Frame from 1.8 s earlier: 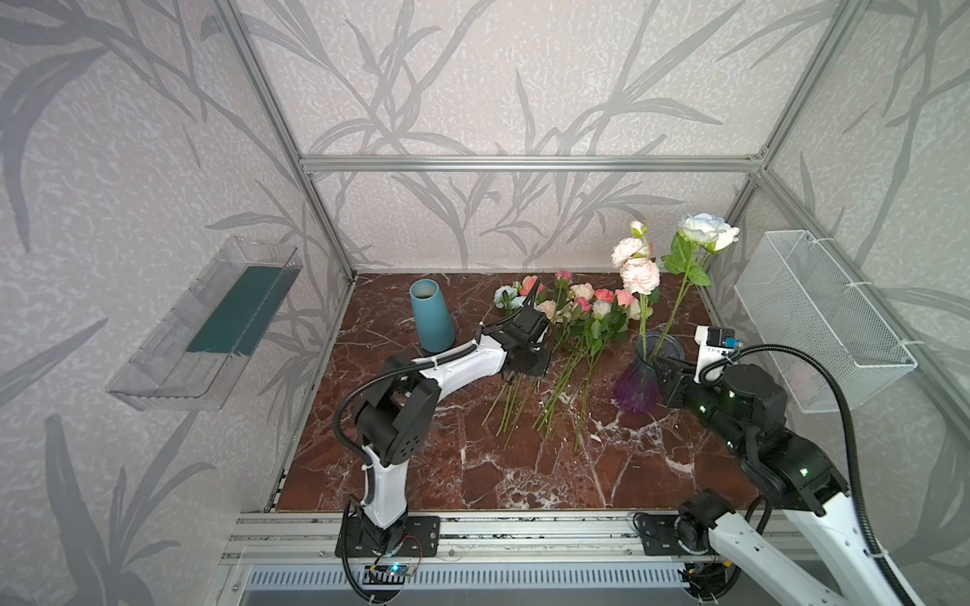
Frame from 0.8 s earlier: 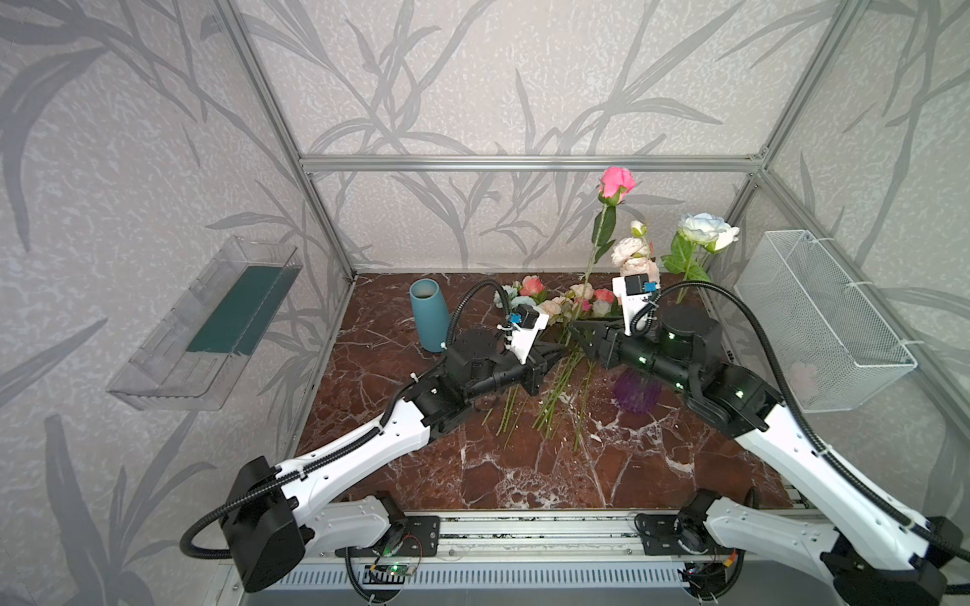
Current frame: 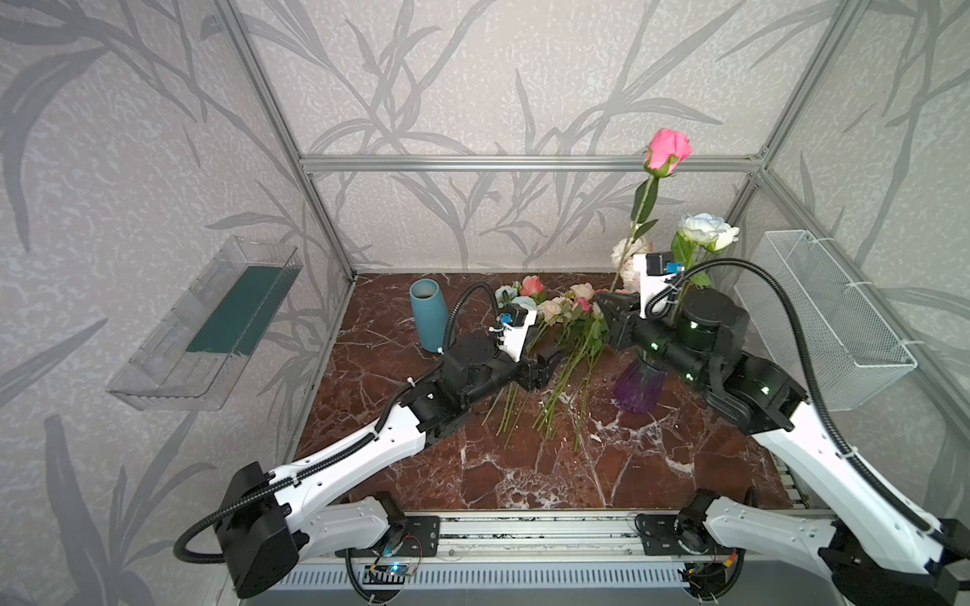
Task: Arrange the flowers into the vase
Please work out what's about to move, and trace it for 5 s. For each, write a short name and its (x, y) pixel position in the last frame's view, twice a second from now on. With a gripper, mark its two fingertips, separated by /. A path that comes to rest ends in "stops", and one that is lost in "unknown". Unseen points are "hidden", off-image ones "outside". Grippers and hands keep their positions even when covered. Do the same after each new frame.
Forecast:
bright pink rose: (640, 220) (796, 179) (707, 259) (676, 279) stops
peach flower spray: (540, 339) (540, 339) (540, 339) (540, 339) (540, 339) (540, 339) (540, 339) (540, 338) (537, 334) (540, 304) (550, 227)
robot's left gripper: (540, 331)/(565, 349) (516, 323)/(544, 335) (517, 324)/(545, 336) (520, 328)/(548, 339) (535, 341)/(555, 348) (504, 355)/(518, 360) (501, 373)/(510, 376) (501, 383)/(507, 385) (505, 387)/(507, 388) (508, 363)/(509, 363) (528, 330)/(528, 330)
robot's right gripper: (597, 296)/(598, 296) (717, 265)/(718, 265) (679, 307)/(687, 308) (679, 324)/(694, 327) (683, 346)/(697, 348) (667, 355)/(680, 358) (660, 351)/(672, 353) (659, 349)/(671, 351) (660, 350)/(671, 352) (663, 350)/(675, 352) (655, 325)/(668, 325)

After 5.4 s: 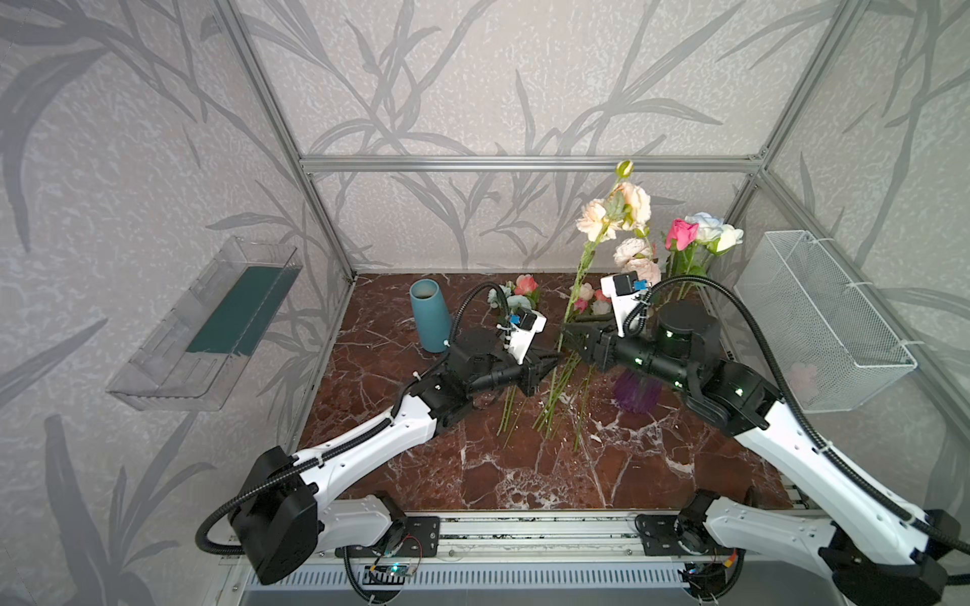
peach flower spray: (597, 247) (590, 233) (612, 223) (645, 233) (680, 255) (715, 277) (719, 292) (721, 303) (730, 311) (739, 319) (743, 323)
robot's left gripper: (561, 354)/(561, 355) (563, 353)/(564, 353) (552, 344)/(569, 361) (532, 331)/(554, 346) (533, 331)/(554, 346) (534, 332)/(555, 347) (535, 333)/(556, 348) (533, 333)/(555, 348) (514, 333)/(530, 336) (507, 363)/(519, 364) (511, 372)/(512, 372)
robot's right gripper: (566, 326)/(578, 320) (560, 310)/(566, 308) (565, 301)/(566, 301) (688, 278)/(690, 278) (686, 295)/(688, 295) (668, 325)/(676, 326) (652, 340)/(672, 342) (662, 347)/(689, 350) (682, 364)/(690, 365) (673, 370)/(676, 371) (672, 368)/(676, 369)

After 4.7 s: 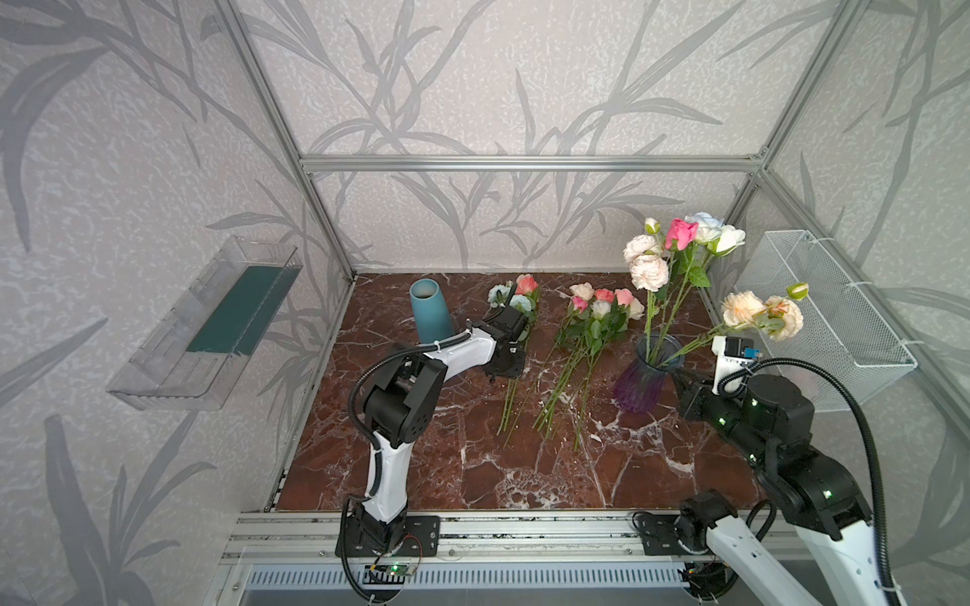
light blue flower spray: (511, 330) (518, 330) (524, 290) (537, 261) (559, 251) (554, 249) (554, 248) (566, 244) (640, 225) (758, 227) (692, 259)
coral rose: (521, 330) (549, 332) stops
robot's left gripper: (508, 370)/(515, 372) (509, 368)/(509, 368) (503, 334)/(504, 334) (531, 331)/(531, 332) (543, 334)/(543, 335) (543, 333)/(544, 333) (542, 333)/(543, 333) (533, 325)/(549, 337) (486, 312)/(513, 314) (478, 318)/(502, 315) (481, 319)/(504, 316)
robot's right gripper: (671, 369)/(674, 369) (675, 366)/(678, 366) (668, 356)/(672, 356) (624, 352)/(631, 351) (546, 330)/(557, 327) (542, 321)/(551, 319) (537, 313)/(545, 311) (536, 312)/(537, 311) (604, 296)/(606, 295) (699, 290)/(701, 290) (670, 317)/(674, 318)

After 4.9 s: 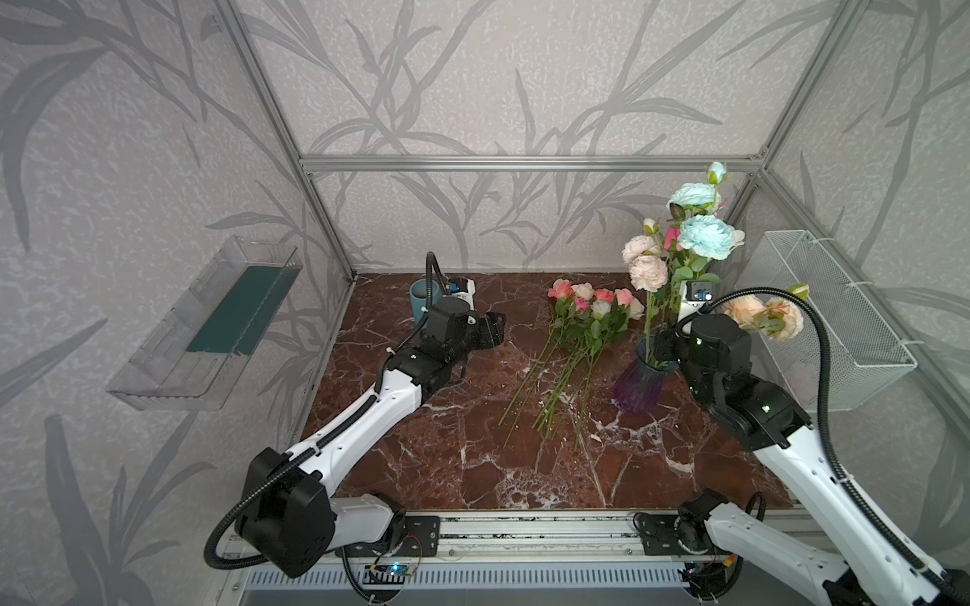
light blue flower spray: (694, 256) (683, 271) (672, 286) stops
coral rose: (549, 332) (549, 332) (549, 332) (549, 332) (549, 332) (548, 332) (548, 332) (536, 316) (540, 285) (575, 273) (589, 270)
robot's left gripper: (480, 319)/(504, 316) (482, 321)/(505, 318) (488, 328)/(509, 325) (513, 349)/(531, 349) (525, 352)/(538, 356) (534, 350)/(545, 355) (541, 356)/(544, 358) (529, 347)/(529, 347) (529, 328)/(529, 328) (560, 340)/(560, 340) (564, 346)/(564, 346)
robot's right gripper: (670, 313)/(673, 313) (671, 325)/(684, 326) (695, 324)/(715, 327) (663, 348)/(673, 349) (657, 353)/(666, 354) (658, 356)/(668, 357) (656, 359)/(666, 359) (664, 358)/(674, 358) (644, 350)/(658, 350) (571, 341)/(584, 338) (562, 321)/(567, 321)

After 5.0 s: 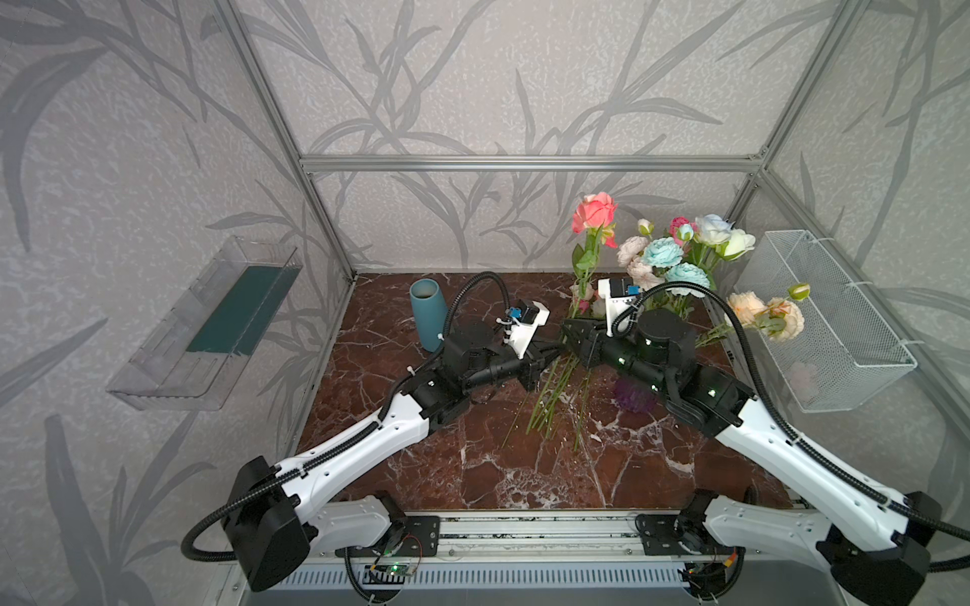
bright pink rose: (673, 276) (673, 276) (673, 276) (673, 276) (673, 276) (673, 276) (673, 276) (673, 276) (671, 275) (668, 270) (672, 253)
peach flower spray: (743, 323) (743, 323) (743, 323) (743, 323) (743, 323) (743, 323) (743, 323) (742, 321) (739, 316) (734, 305) (737, 280)
light blue flower spray: (670, 289) (670, 289) (670, 289) (669, 289) (667, 289) (671, 289) (674, 289) (674, 289) (674, 289) (672, 284) (676, 265)
coral rose: (584, 273) (663, 237) (774, 203) (751, 211) (706, 248) (686, 272) (674, 283) (674, 283) (673, 283) (669, 278) (675, 259)
purple glass vase: (644, 376) (644, 376) (644, 376) (644, 376) (644, 376) (644, 376) (644, 376) (644, 376) (644, 376) (644, 372) (654, 351)
pale pink flower spray: (643, 276) (643, 276) (643, 276) (643, 276) (643, 276) (643, 276) (643, 276) (643, 276) (643, 276) (640, 272) (646, 254)
bluish white rose: (702, 262) (702, 262) (702, 262) (702, 262) (702, 262) (703, 262) (705, 262) (705, 262) (705, 262) (704, 258) (707, 240)
robot's left gripper: (564, 346)/(564, 346) (545, 332)/(564, 349) (498, 313)/(525, 322) (494, 311)/(522, 319) (495, 312)/(523, 320) stops
robot's right gripper: (562, 323)/(569, 321) (572, 314)/(573, 314) (726, 269)/(727, 269) (699, 269)/(700, 269) (684, 297)/(685, 297) (689, 310)/(708, 313) (682, 362)/(706, 369) (672, 363)/(690, 376) (668, 356)/(679, 367) (669, 349)/(674, 353) (678, 327)/(682, 331)

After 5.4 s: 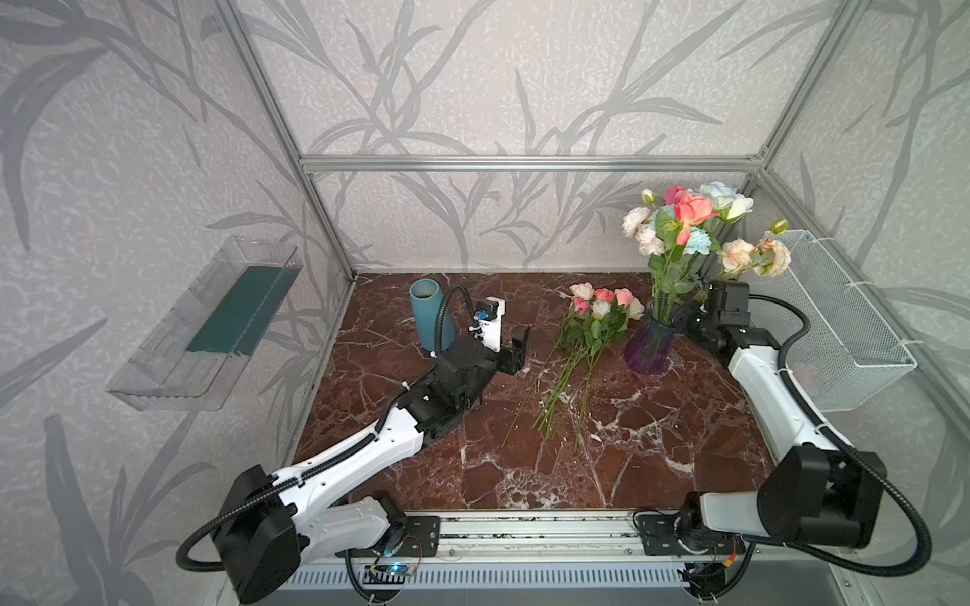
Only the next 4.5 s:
teal ceramic vase: (432, 317) (432, 317) (432, 317) (432, 317) (432, 317) (432, 317) (431, 317) (433, 319) (474, 344) (500, 362)
robot's left gripper: (502, 319)/(528, 327) (500, 317)/(528, 326) (464, 283)/(493, 287) (398, 262)/(421, 257) (395, 276)/(413, 272) (404, 292)/(418, 289) (412, 296)/(421, 294) (408, 302)/(413, 301) (458, 318)/(461, 319) (486, 333)/(488, 334)
robot's right gripper: (678, 313)/(684, 318) (677, 310)/(693, 323) (696, 325)/(714, 338) (638, 346)/(656, 348) (596, 350)/(613, 347) (596, 347)/(614, 345) (597, 344)/(615, 342) (596, 340)/(613, 338) (586, 340)/(603, 339) (563, 343)/(579, 342)

